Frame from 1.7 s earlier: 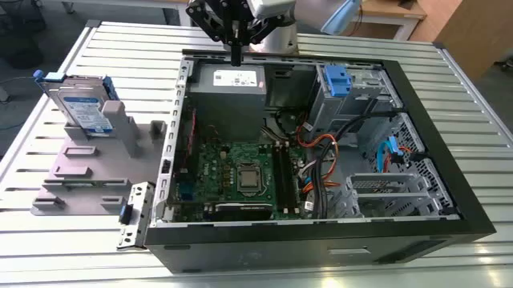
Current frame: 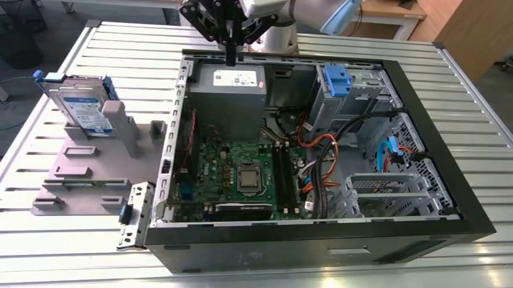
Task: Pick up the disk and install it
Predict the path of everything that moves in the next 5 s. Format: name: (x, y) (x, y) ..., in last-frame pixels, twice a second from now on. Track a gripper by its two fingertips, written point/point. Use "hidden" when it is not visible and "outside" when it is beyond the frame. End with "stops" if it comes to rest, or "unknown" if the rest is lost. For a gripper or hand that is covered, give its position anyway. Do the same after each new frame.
gripper: (234, 64)/(233, 64) (233, 64)/(232, 64) (232, 64)/(232, 63) (231, 63)/(230, 63) (229, 63)/(229, 63) (228, 63)/(228, 63) (226, 63)/(226, 63) (225, 63)/(224, 63) (223, 63)/(223, 63) stops

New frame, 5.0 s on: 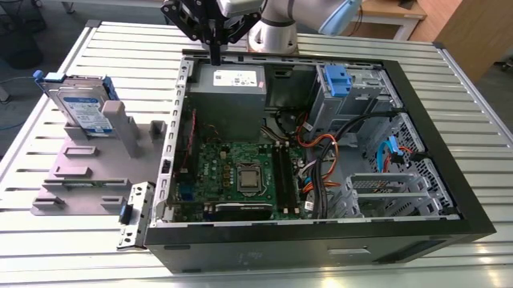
gripper: (219, 63)/(219, 63) (217, 63)/(217, 63) (217, 63)/(217, 63) (217, 63)/(217, 63) (216, 63)/(216, 63) (211, 63)/(211, 63) (204, 63)/(204, 63) (198, 63)/(198, 63) (192, 63)/(191, 63) (187, 63)/(187, 62) (186, 63)/(186, 63)

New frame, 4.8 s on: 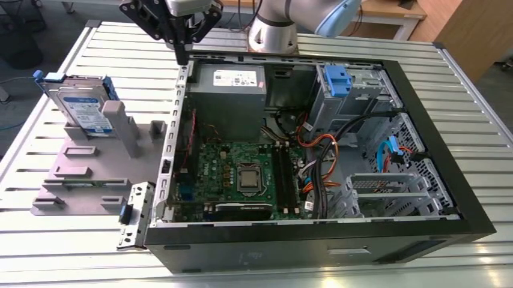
gripper: (187, 62)/(186, 62) (186, 63)/(186, 62) (185, 62)/(185, 62) (184, 62)/(184, 62) (183, 62)/(183, 62) (182, 62)/(182, 62) (182, 62)/(181, 62) (181, 62)/(181, 62) (181, 62)/(181, 62) (180, 62)/(180, 62) (175, 62)/(175, 62)

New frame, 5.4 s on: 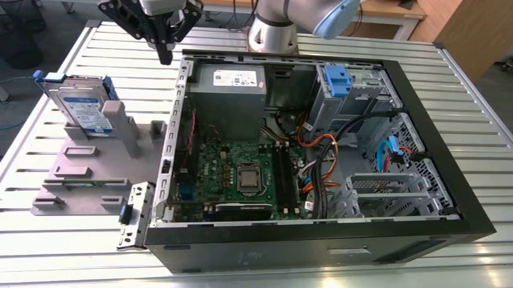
gripper: (170, 62)/(169, 62) (163, 62)/(163, 62) (156, 62)/(155, 62) (148, 62)/(148, 62) (141, 62)/(141, 62) (136, 62)/(136, 62) (135, 62)/(135, 62) (135, 62)/(135, 62) (134, 62)/(134, 62) (130, 63)/(129, 63) (124, 65)/(124, 65)

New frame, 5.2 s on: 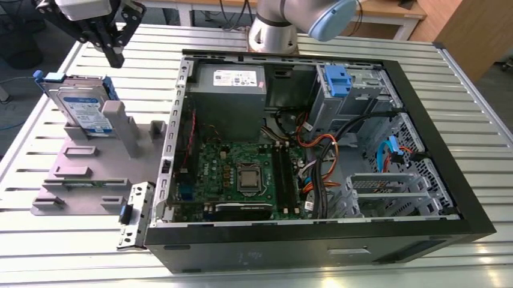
gripper: (121, 65)/(121, 65) (115, 67)/(115, 67) (108, 68)/(107, 68) (101, 68)/(100, 68) (95, 68)/(95, 68) (90, 69)/(89, 69) (85, 71)/(85, 71) (82, 72)/(82, 72) (78, 74)/(78, 73) (75, 75)/(74, 75) (73, 76)/(72, 76)

